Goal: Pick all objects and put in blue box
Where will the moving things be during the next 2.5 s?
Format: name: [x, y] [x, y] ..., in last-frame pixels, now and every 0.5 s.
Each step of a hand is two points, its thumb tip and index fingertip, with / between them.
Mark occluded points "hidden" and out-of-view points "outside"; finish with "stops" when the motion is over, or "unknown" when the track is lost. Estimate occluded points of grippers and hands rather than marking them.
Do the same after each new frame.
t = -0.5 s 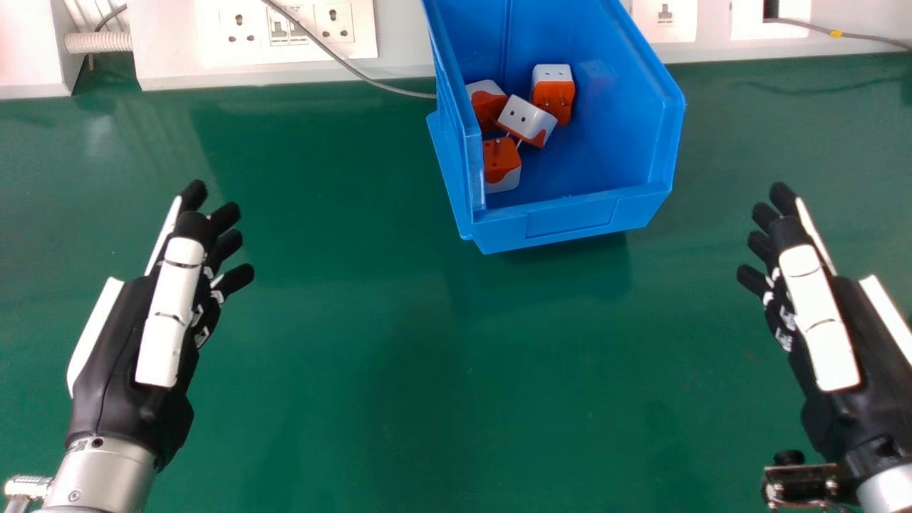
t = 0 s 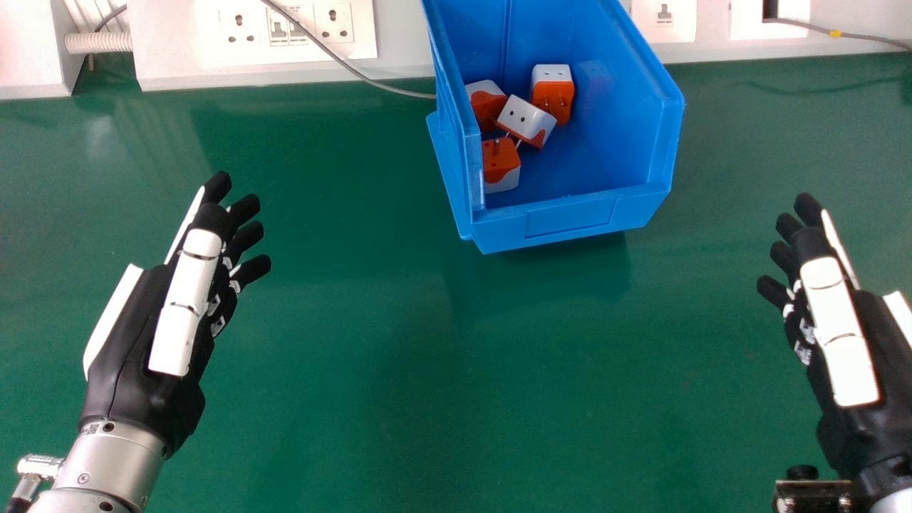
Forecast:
left black-and-white robot hand: [212, 211]/[221, 178] [214, 209]/[224, 174] [203, 215]/[199, 177] [199, 219]/[186, 178] [204, 221]/[191, 177] [207, 222]/[194, 177]
right black-and-white robot hand: [809, 234]/[804, 200] [805, 235]/[804, 200] [783, 241]/[781, 198] [768, 247]/[765, 197] [766, 250]/[763, 199] [764, 252]/[761, 200]

